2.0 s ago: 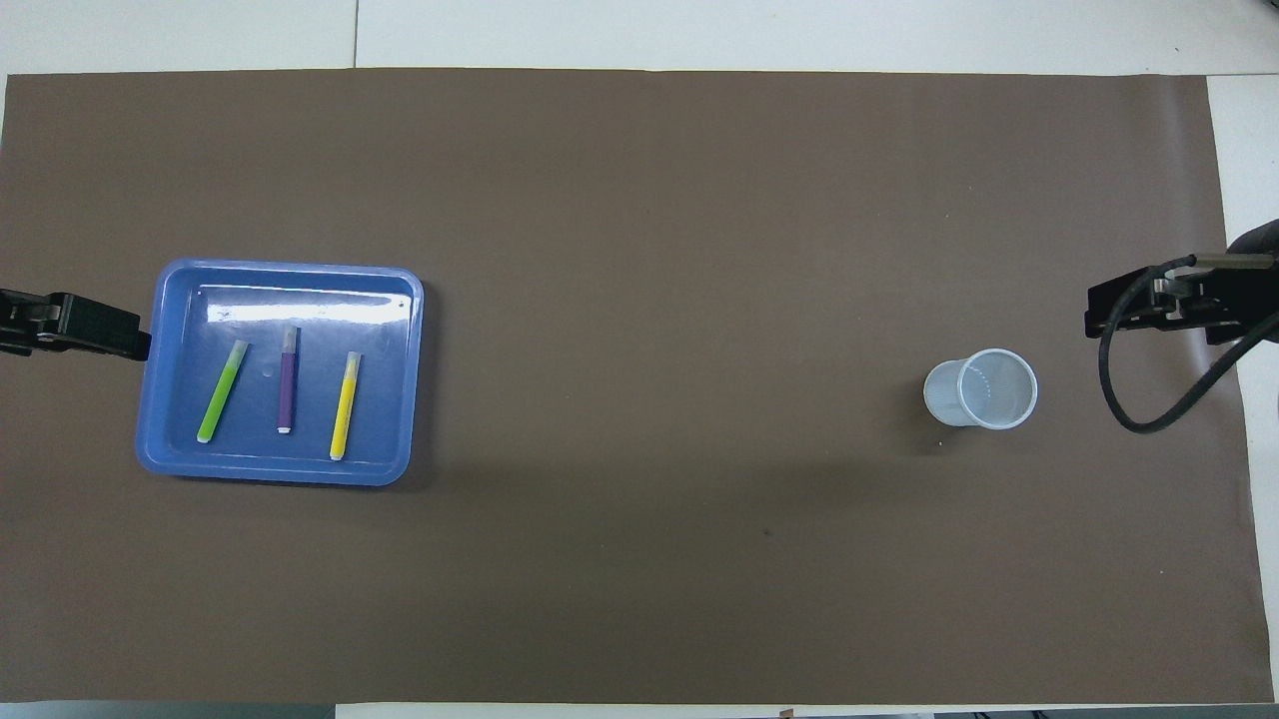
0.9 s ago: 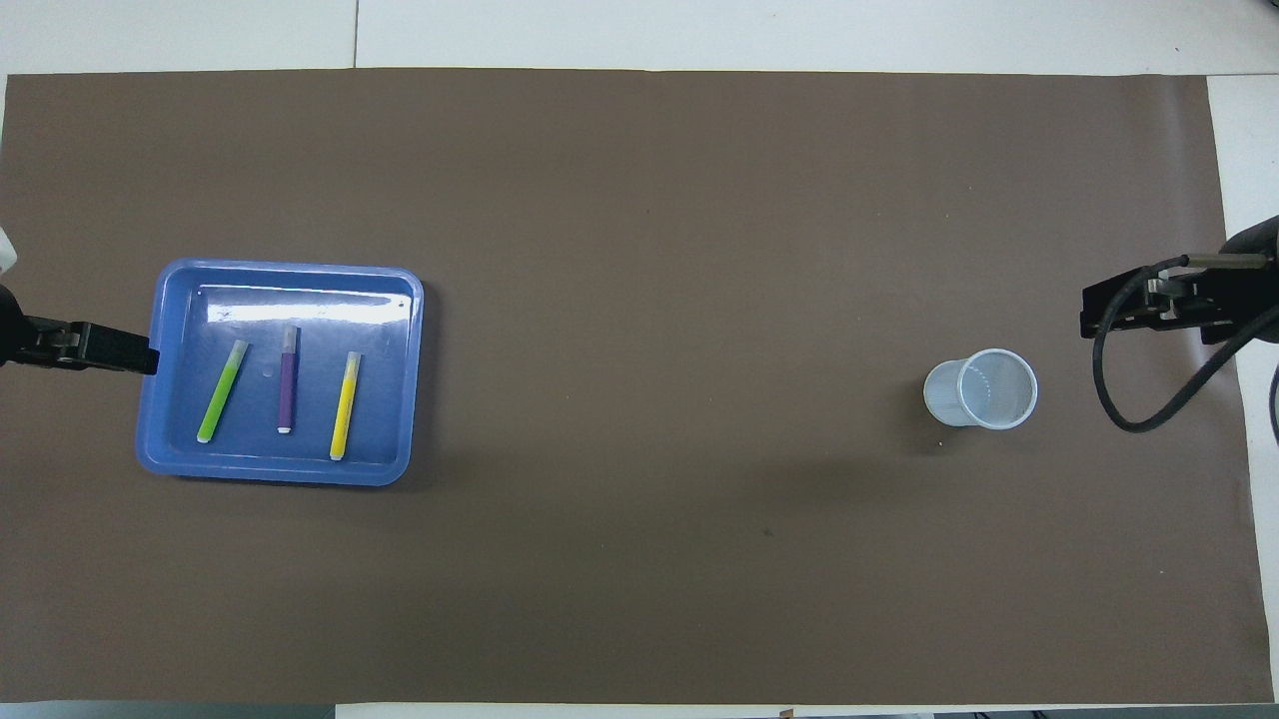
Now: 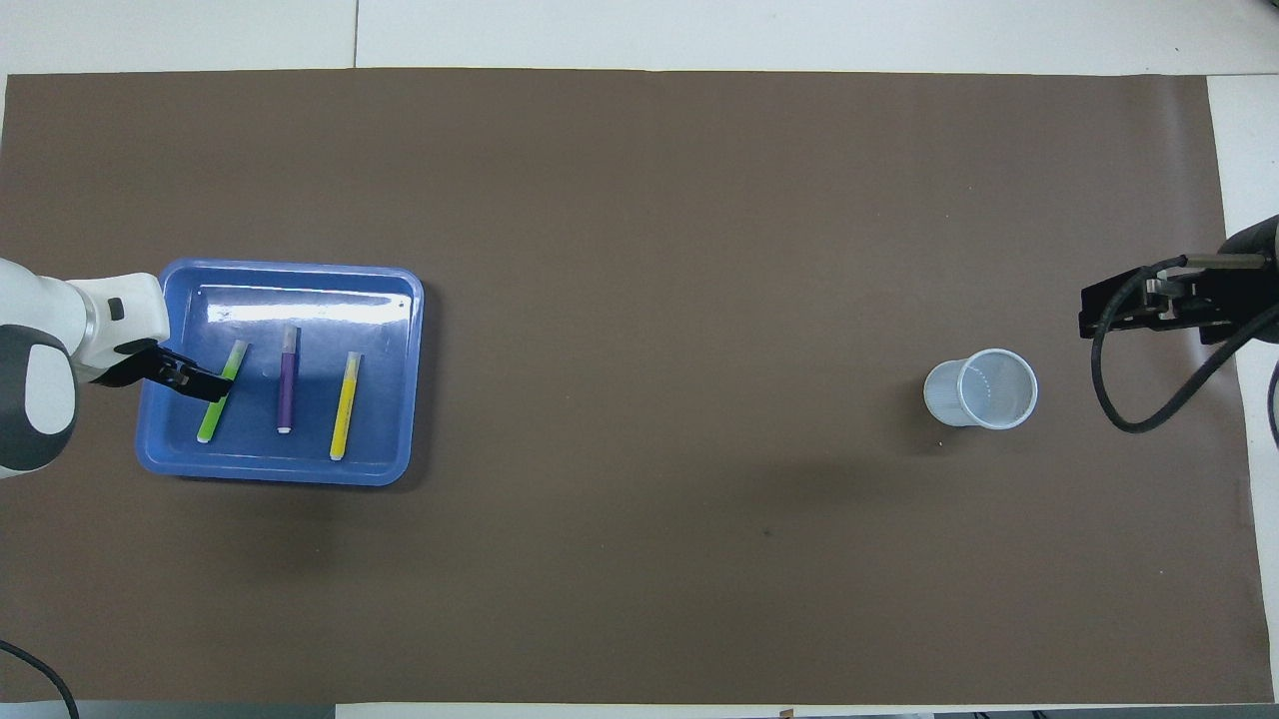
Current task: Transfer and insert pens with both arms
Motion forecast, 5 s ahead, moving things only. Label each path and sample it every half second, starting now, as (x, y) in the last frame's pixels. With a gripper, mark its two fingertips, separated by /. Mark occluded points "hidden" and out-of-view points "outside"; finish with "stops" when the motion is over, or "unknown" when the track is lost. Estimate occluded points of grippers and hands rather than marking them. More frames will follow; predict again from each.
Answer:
green pen: (222, 391) (222, 391) (222, 391) (221, 391) (220, 391) (210, 385) (215, 366) (390, 359) (539, 355) (600, 370) (651, 380)
robot's left gripper: (226, 386)/(167, 357) (226, 395)/(177, 372) (231, 399)/(185, 378) (235, 395)/(192, 375) (228, 395)/(214, 388) (225, 391)/(214, 387) (270, 354)/(255, 358) (419, 352)/(410, 367) (540, 347)/(538, 365) (610, 367)/(611, 385) (638, 376)/(641, 394)
robot's right gripper: (1200, 332)/(1087, 327) (1200, 332)/(1087, 327) (1200, 332)/(1087, 327) (1200, 332)/(1087, 327) (1200, 332)/(1087, 327) (1200, 332)/(1087, 327) (1199, 332)/(1086, 327) (1124, 337)/(1025, 329) (995, 341)/(911, 332) (849, 340)/(773, 311) (767, 363)/(687, 339)

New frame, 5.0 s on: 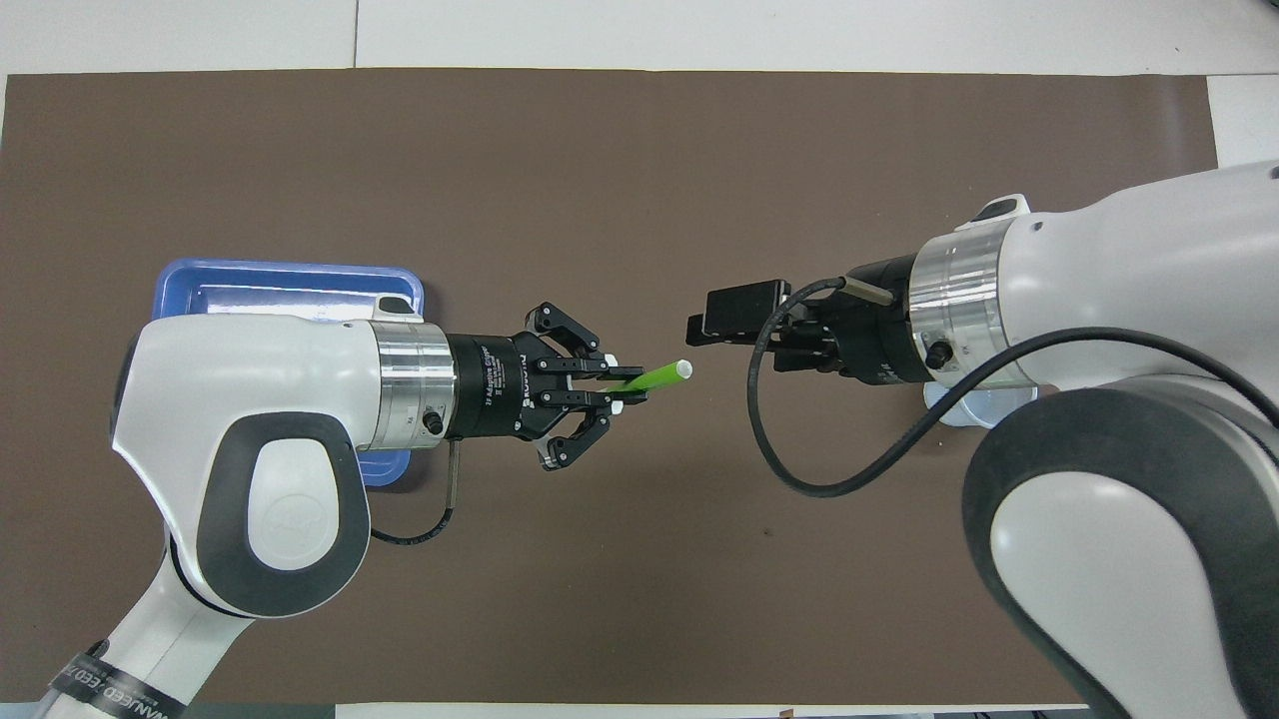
green pen: (649, 379) (661, 381) (675, 406) (672, 411) (671, 411) (675, 409) (711, 392) (857, 339) (1004, 355) (1025, 380) (1013, 393)
robot's left gripper: (638, 376)/(641, 394) (650, 374)/(654, 391) (668, 400)/(670, 418) (665, 402)/(667, 420) (664, 403)/(666, 421) (664, 405)/(666, 423) (663, 396)/(667, 434) (595, 347)/(604, 445) (462, 340)/(435, 422) (317, 366)/(255, 405) (299, 372)/(230, 371)
robot's right gripper: (772, 361)/(693, 337) (740, 372)/(662, 350) (718, 388)/(637, 371) (730, 417)/(648, 402) (722, 415)/(658, 405) (696, 408)/(679, 405) (727, 390)/(710, 387) (887, 330)/(870, 328) (1026, 347)/(1008, 346) (1052, 379)/(1034, 377) (1039, 393)/(1022, 392)

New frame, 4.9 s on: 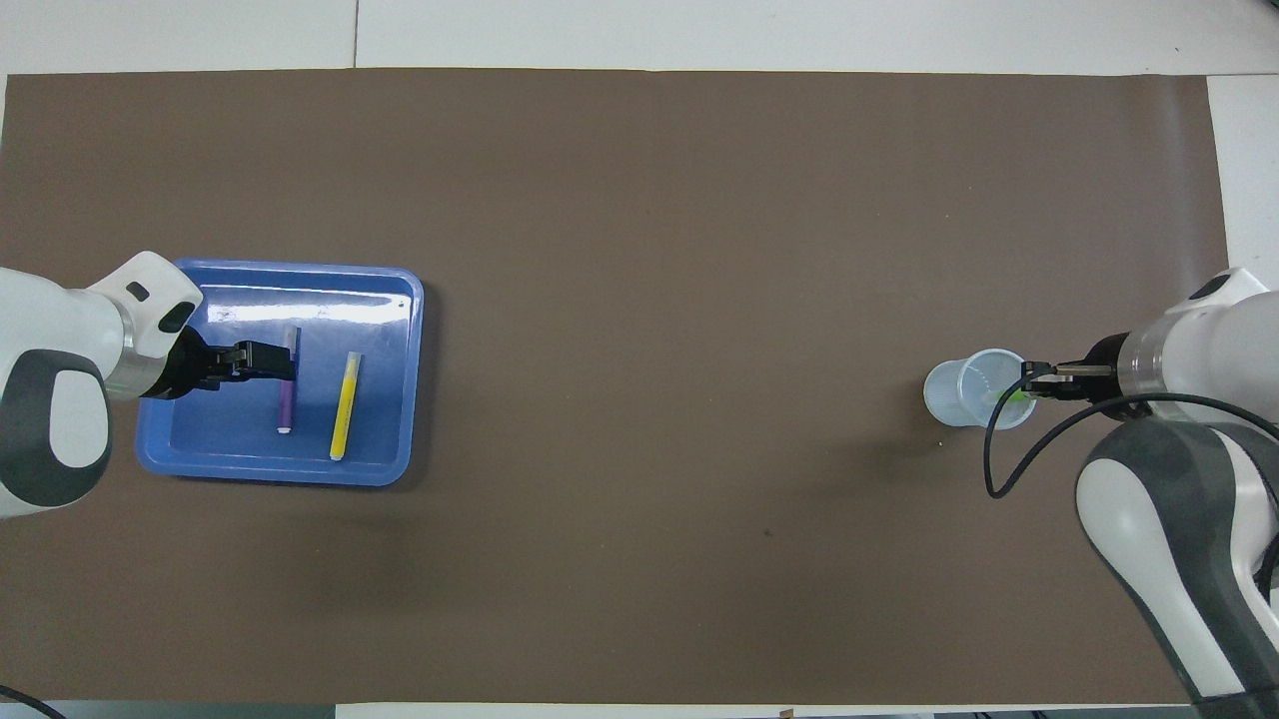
purple pen: (288, 382) (288, 382) (288, 382) (288, 382) (288, 382) (288, 380) (284, 378) (263, 366) (379, 353) (511, 344) (590, 363)
robot's left gripper: (294, 370)/(223, 376) (309, 371)/(245, 364) (313, 372)/(260, 367) (314, 380)/(268, 375) (304, 379)/(276, 376) (298, 378)/(285, 377) (292, 375)/(279, 374) (260, 362)/(246, 363) (364, 346)/(351, 358) (518, 334)/(514, 353) (618, 360)/(620, 379)
robot's right gripper: (1042, 391)/(1025, 390) (1032, 391)/(1016, 390) (1025, 391)/(1009, 390) (1036, 392)/(998, 389) (1081, 374)/(999, 368) (1148, 345)/(1052, 339) (1199, 312)/(1090, 309) (1193, 316)/(1083, 314) (1193, 320)/(1083, 318) (1197, 319)/(1086, 317) (1185, 315)/(1076, 313)

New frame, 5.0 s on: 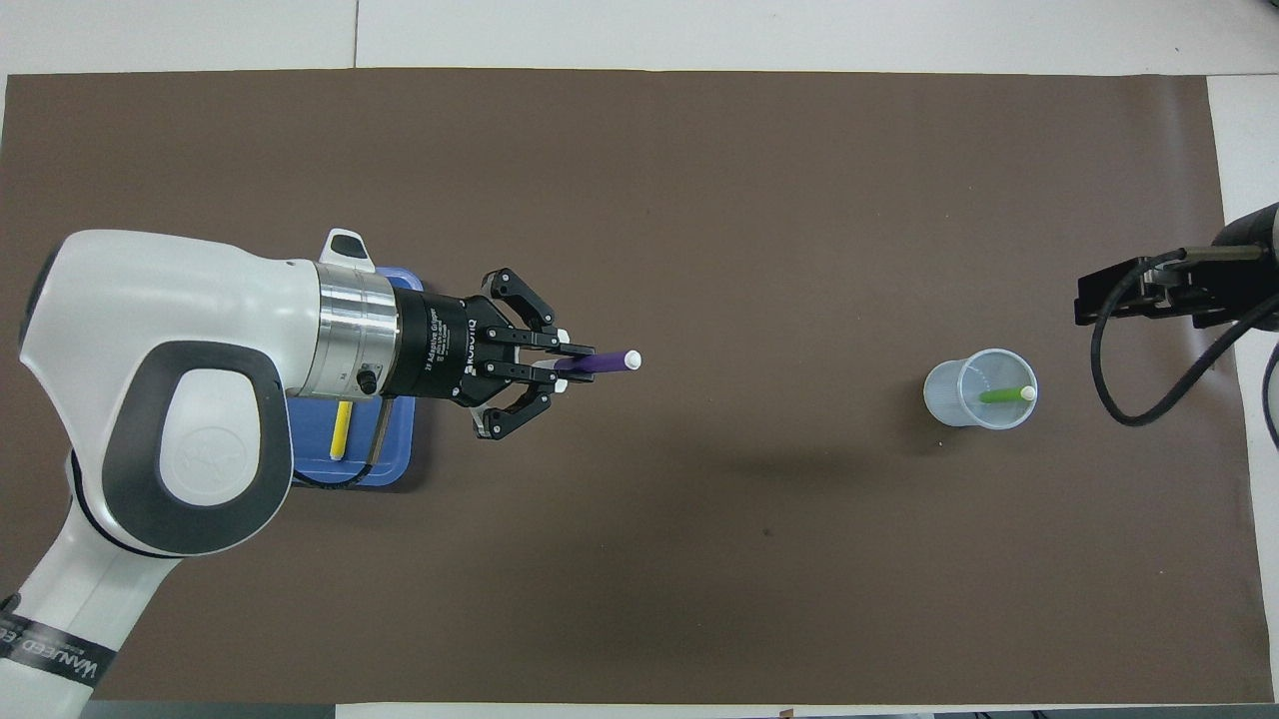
purple pen: (594, 364) (655, 375) (681, 384) (681, 392) (676, 397) (674, 399) (674, 399) (690, 391) (712, 380) (736, 371) (894, 360)
robot's left gripper: (622, 360)/(624, 379) (663, 375)/(667, 394) (674, 382)/(679, 401) (673, 387)/(677, 407) (671, 391)/(675, 410) (669, 389)/(674, 408) (667, 391)/(672, 410) (669, 393)/(674, 412) (661, 378)/(673, 422) (614, 348)/(639, 448) (485, 344)/(470, 434)
robot's right gripper: (1184, 315)/(1075, 313) (1080, 318)/(981, 319) (945, 331)/(854, 325) (819, 344)/(724, 333) (754, 376)/(659, 366) (760, 398)/(664, 390) (751, 399)/(671, 393) (705, 398)/(686, 396) (710, 395)/(690, 393) (811, 354)/(793, 350) (941, 359)/(921, 360)

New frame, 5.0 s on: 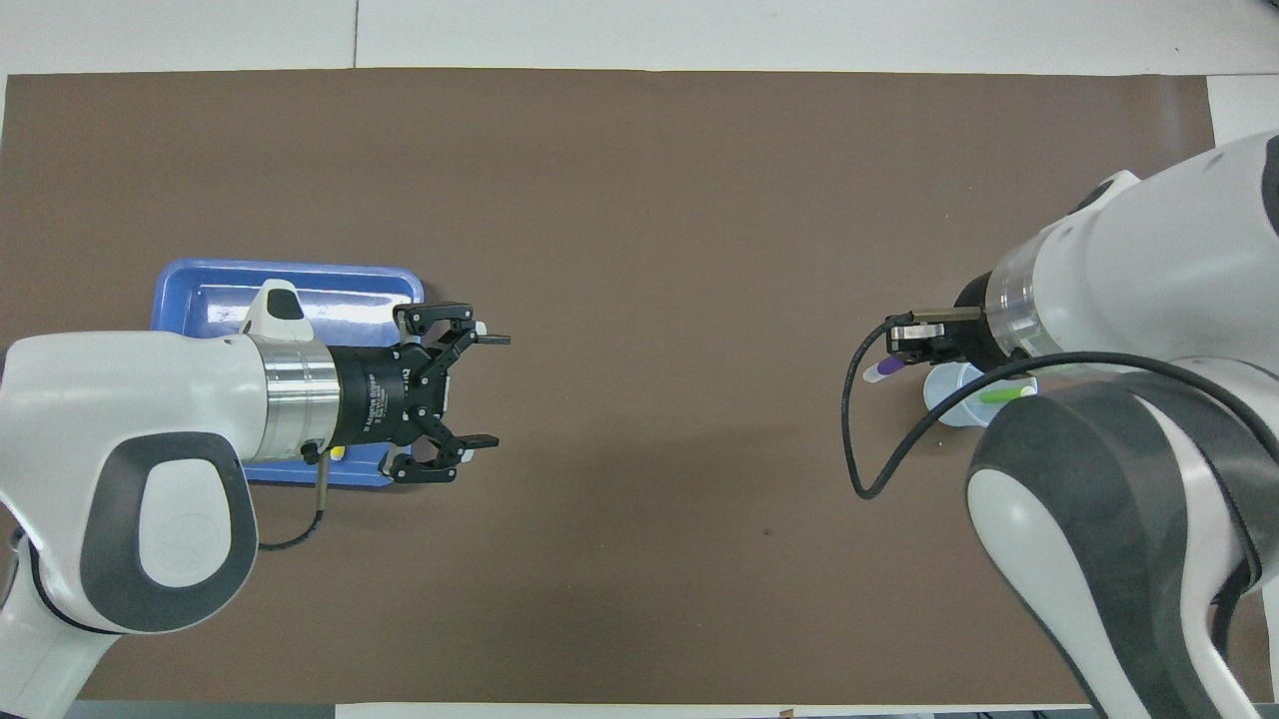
purple pen: (901, 359) (961, 366) (997, 377) (990, 375) (983, 370) stops
yellow pen: (346, 405) (346, 405) (346, 405) (346, 405) (346, 405) (346, 405) (345, 405) (333, 396) (336, 374) (433, 358) (550, 341)
robot's left gripper: (478, 344)/(462, 433) (350, 367)/(296, 416) (346, 389)/(277, 394) (370, 391)/(308, 382) (372, 397)/(320, 389) (375, 398)/(331, 390) (354, 392)/(342, 390) (338, 381)/(326, 379) (347, 355)/(333, 360) (445, 332)/(438, 348) (543, 335)/(542, 353)
robot's right gripper: (944, 361)/(924, 361) (1013, 367)/(994, 370) (1036, 374)/(1017, 376) (1030, 369)/(1012, 371) (1018, 359)/(1002, 361) (1008, 359)/(992, 360) (1004, 361)/(989, 362) (1024, 357)/(975, 359) (1071, 345)/(988, 349) (1178, 325)/(1074, 332) (1230, 324)/(1117, 331)

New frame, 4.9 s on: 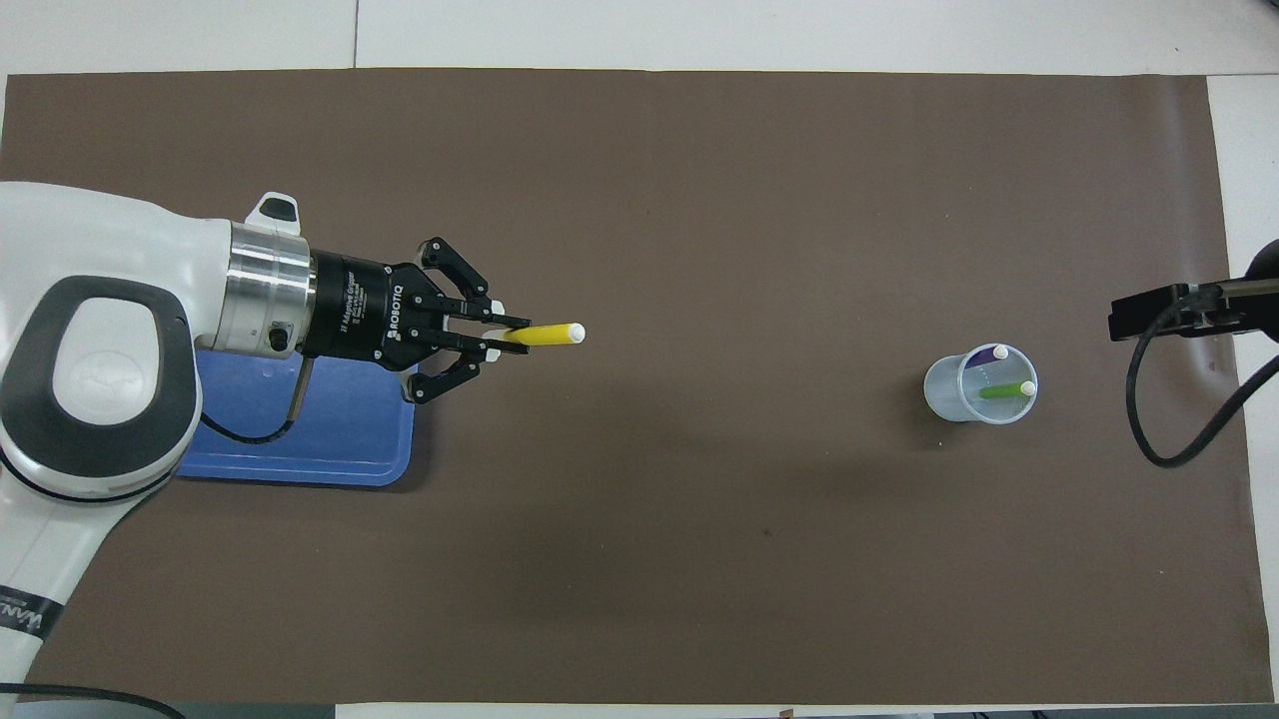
yellow pen: (534, 336) (604, 358) (660, 378) (669, 388) (669, 390) (666, 400) (664, 409) (664, 411) (664, 413) (682, 401) (808, 386)
robot's left gripper: (519, 325)/(517, 343) (619, 363)/(622, 380) (647, 382)/(651, 399) (652, 388)/(655, 405) (650, 389)/(653, 407) (655, 400)/(658, 417) (654, 404)/(657, 422) (653, 407)/(656, 424) (654, 409)/(657, 427) (653, 401)/(660, 438) (625, 368)/(648, 467)
robot's right gripper: (1230, 322)/(1117, 329) (1129, 327)/(1030, 335) (942, 358)/(856, 359) (827, 361)/(740, 354) (786, 376)/(698, 372) (749, 386)/(659, 383) (747, 389)/(660, 386) (744, 402)/(663, 399) (701, 404)/(684, 404) (713, 395)/(696, 394) (839, 369)/(822, 369)

